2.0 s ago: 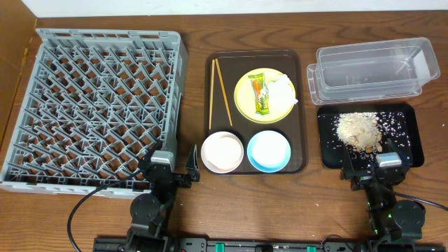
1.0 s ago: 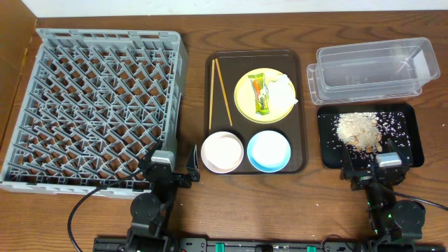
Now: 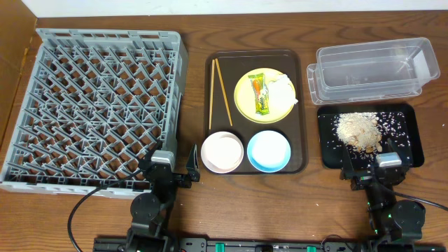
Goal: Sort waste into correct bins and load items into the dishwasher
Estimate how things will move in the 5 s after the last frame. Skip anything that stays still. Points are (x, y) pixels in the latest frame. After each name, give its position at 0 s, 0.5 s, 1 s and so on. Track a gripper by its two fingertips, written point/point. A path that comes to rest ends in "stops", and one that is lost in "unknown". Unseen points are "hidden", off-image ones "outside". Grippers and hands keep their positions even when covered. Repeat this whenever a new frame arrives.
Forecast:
left gripper: (158, 142)/(195, 144) (158, 142)/(195, 144) (158, 142)/(195, 144) (158, 142)/(195, 144) (158, 142)/(195, 144) (158, 142)/(195, 144) (169, 135)/(197, 143) (188, 124)/(201, 142) (207, 112)/(206, 140) (212, 110)/(208, 139) (212, 109)/(208, 137)
right gripper: (345, 146)/(389, 139) (345, 146)/(389, 139) (345, 146)/(389, 139) (345, 146)/(389, 139) (345, 146)/(389, 139) (345, 145)/(390, 139) (337, 138)/(370, 129) (321, 125)/(335, 113) (306, 113)/(301, 96) (262, 104)/(274, 97) (260, 100)/(269, 97)

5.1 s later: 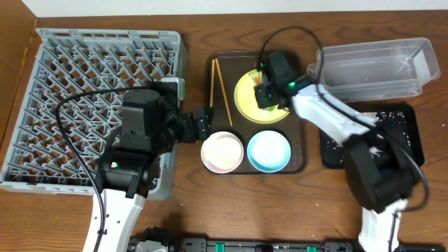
green and yellow snack wrapper: (263, 91) (326, 76) (343, 76) (344, 76) (344, 76) hidden hidden hidden hidden hidden hidden
crumpled white napkin: hidden (281, 92) (281, 92) (281, 92) hidden hidden hidden hidden (353, 76) stops
left gripper: (212, 109)/(209, 137) (212, 110)/(209, 139) (213, 112)/(209, 140) (219, 116)/(212, 144) (219, 118)/(212, 146) (216, 118)/(210, 149) (214, 118)/(207, 151) (209, 120)/(203, 156) (202, 125)/(197, 165) (202, 125)/(197, 165) (206, 135)/(201, 166)
right gripper: (262, 99)/(269, 97) (325, 75)/(323, 69) (310, 69)/(315, 54) (272, 98)/(288, 94) (276, 100)/(284, 97) (281, 102)/(282, 93) (286, 103)/(279, 89) (283, 107)/(273, 91) (270, 117)/(260, 102) (270, 118)/(260, 103) (271, 122)/(261, 108)

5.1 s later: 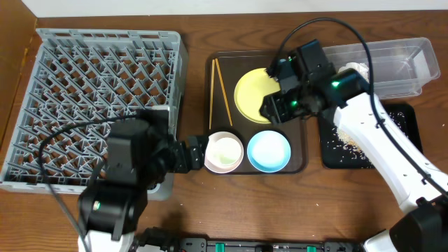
white cup: (225, 151) (225, 151) (237, 134) (250, 113) (249, 118) (241, 120) (239, 115) (234, 108) (214, 106) hidden hidden
left gripper: (207, 137)/(202, 167) (204, 128)/(200, 160) (206, 121)/(200, 154) (225, 111)/(221, 133) (235, 113)/(241, 121) (233, 114)/(240, 125) (232, 112)/(240, 123) (229, 108)/(238, 119) (211, 107)/(221, 115) (135, 132)/(149, 144) (100, 145)/(103, 167)
right gripper: (271, 123)/(261, 109) (236, 154)/(228, 139) (250, 135)/(244, 125) (265, 106)/(261, 99) (262, 104)/(259, 97) (253, 104)/(250, 97) (253, 99)/(249, 92) (253, 94)/(252, 84) (251, 94)/(262, 77) (262, 130)/(253, 117) (269, 148)/(248, 132)

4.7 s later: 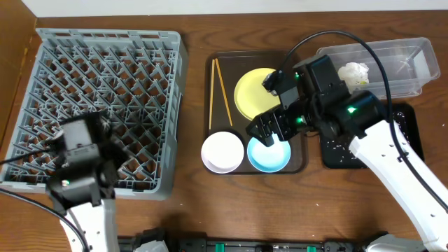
left gripper: (109, 143)/(124, 160) (94, 146)/(89, 172) (114, 118)/(110, 144) (154, 107)/(150, 135) (208, 119)/(204, 150) (208, 118)/(204, 150) (208, 118)/(204, 150) (208, 118)/(204, 150) (208, 118)/(204, 150) (215, 111)/(210, 143) (225, 100)/(222, 125)
right gripper: (267, 146)/(246, 129) (270, 149)/(250, 134) (267, 140)/(247, 124) (267, 132)/(248, 114) (276, 128)/(260, 107) (304, 140)/(288, 113) (331, 148)/(366, 128) (333, 151)/(377, 137) (331, 151)/(374, 138) stops

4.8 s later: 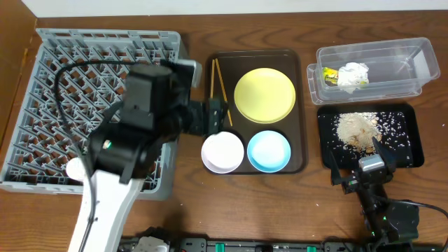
wooden chopstick: (224, 92) (224, 92) (224, 92) (206, 96) (183, 100) (160, 104) (156, 108) hidden hidden hidden hidden
wooden chopstick: (211, 94) (211, 94) (211, 94) (211, 94) (211, 94) (211, 94) (211, 94) (211, 94) (212, 95) (214, 97) (212, 104)
left gripper: (225, 101)/(220, 132) (223, 98)/(224, 115) (222, 96)/(229, 99) (203, 97)/(211, 97) (180, 100)/(187, 100) (157, 102)/(164, 102) (166, 99)/(177, 100) (194, 93)/(207, 94) (207, 95)/(217, 95) (211, 99)/(218, 100) (209, 102)/(215, 102)

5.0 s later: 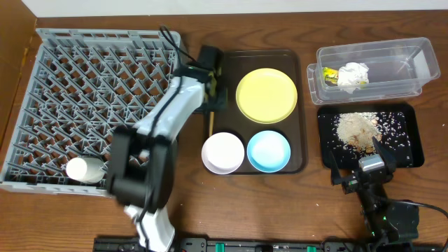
wooden chopstick: (213, 103) (200, 122) (187, 141) (185, 143) (185, 143) (189, 145) (192, 144) (181, 132) (164, 123) hidden (165, 126)
left gripper: (210, 102)/(216, 102) (198, 105)/(206, 106) (185, 109)/(197, 111) (185, 117)/(198, 119) (189, 121)/(198, 123) (190, 122)/(198, 123) (190, 120)/(197, 120) (178, 111)/(185, 111) (161, 106)/(168, 106) (185, 109)/(198, 110) (227, 121)/(242, 125)

